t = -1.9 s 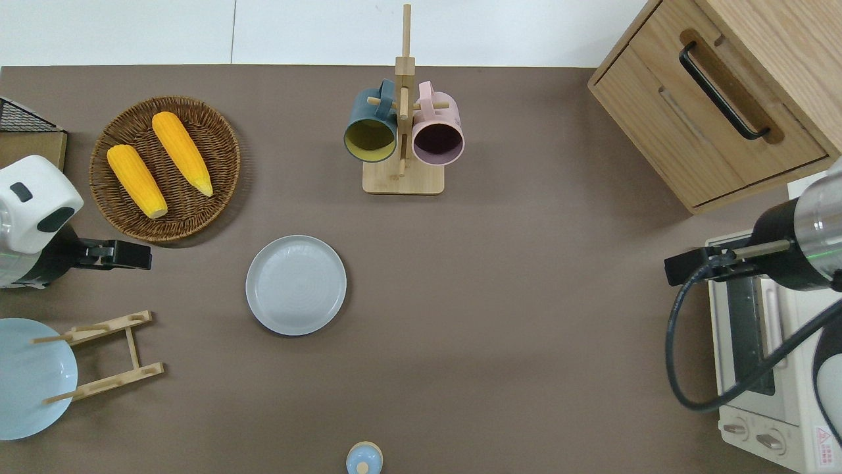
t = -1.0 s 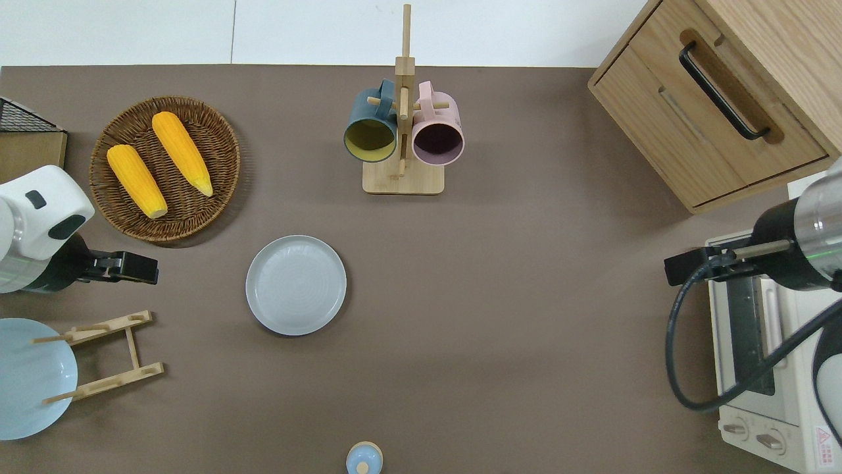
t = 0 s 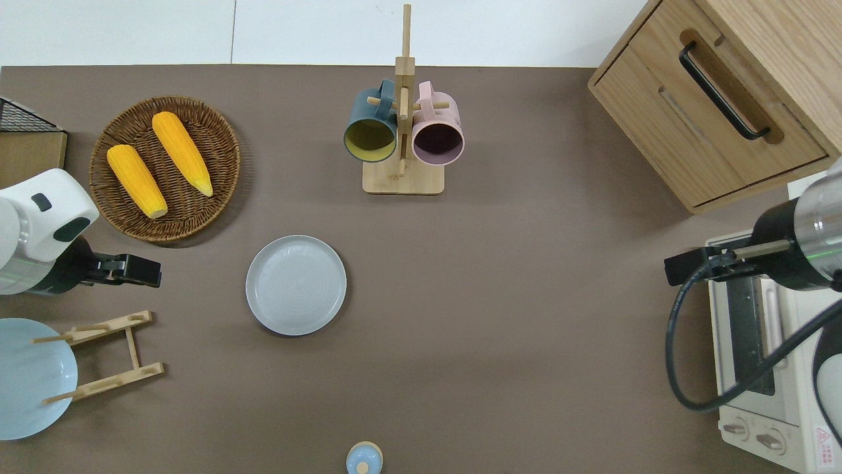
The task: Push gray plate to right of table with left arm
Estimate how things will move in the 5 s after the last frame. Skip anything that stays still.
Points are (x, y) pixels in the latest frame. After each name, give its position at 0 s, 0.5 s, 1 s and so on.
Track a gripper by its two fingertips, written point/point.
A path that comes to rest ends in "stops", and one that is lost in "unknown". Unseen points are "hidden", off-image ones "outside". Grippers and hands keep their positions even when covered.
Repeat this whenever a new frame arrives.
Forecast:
left gripper: (160, 269)/(159, 282) (161, 269)/(159, 282) (162, 269)/(160, 282) (164, 270)/(162, 283) (166, 272)/(164, 285) (167, 273)/(166, 286) (167, 273)/(166, 286) (167, 273)/(166, 286) (167, 273)/(166, 286) (170, 274)/(169, 287) (193, 273)/(193, 286)

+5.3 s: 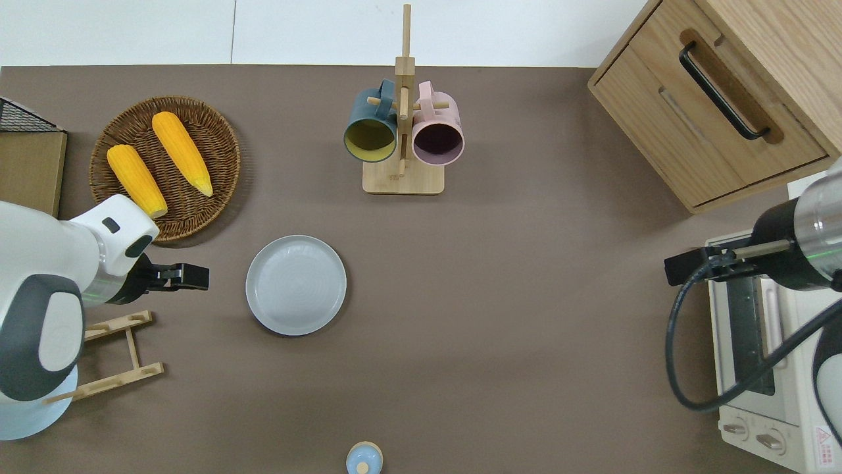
gray plate: (296, 284) (296, 284) (296, 284) (296, 284) (300, 287) (303, 291) (306, 293) (314, 295) (353, 304) (392, 312) (435, 314)
left gripper: (208, 273)/(208, 286) (226, 274)/(226, 286) (250, 287)/(250, 298) (275, 302)/(275, 311) (277, 303)/(277, 313) (278, 303)/(278, 313) (279, 303)/(279, 313) (288, 304)/(288, 315) (331, 312)/(333, 322) (374, 320)/(378, 329) (414, 321)/(420, 326)

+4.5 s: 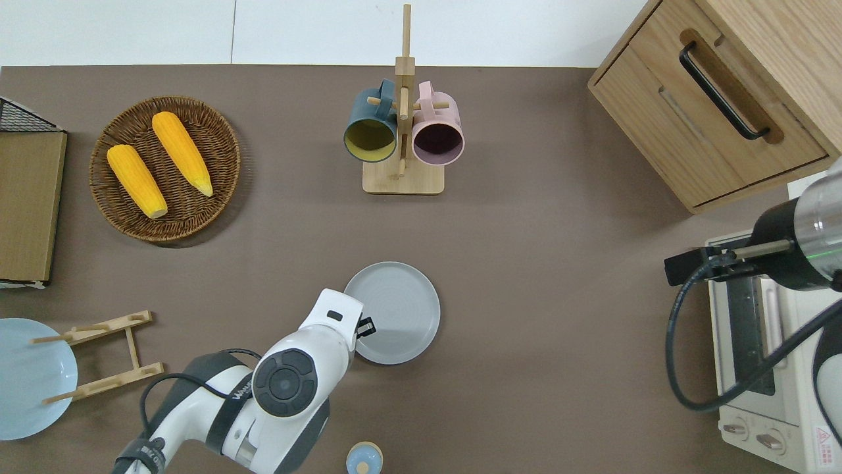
gray plate: (389, 312) (432, 314) (475, 316) (502, 317) (518, 315) (530, 313) stops
left gripper: (371, 320)/(375, 329) (411, 321)/(417, 326) (451, 321)/(459, 324) (480, 321)/(489, 322) (499, 315)/(509, 317) (515, 302)/(524, 304) (490, 267)/(498, 273) (390, 233)/(395, 249) (303, 225)/(305, 245) (217, 224)/(214, 245) (153, 225)/(150, 245)

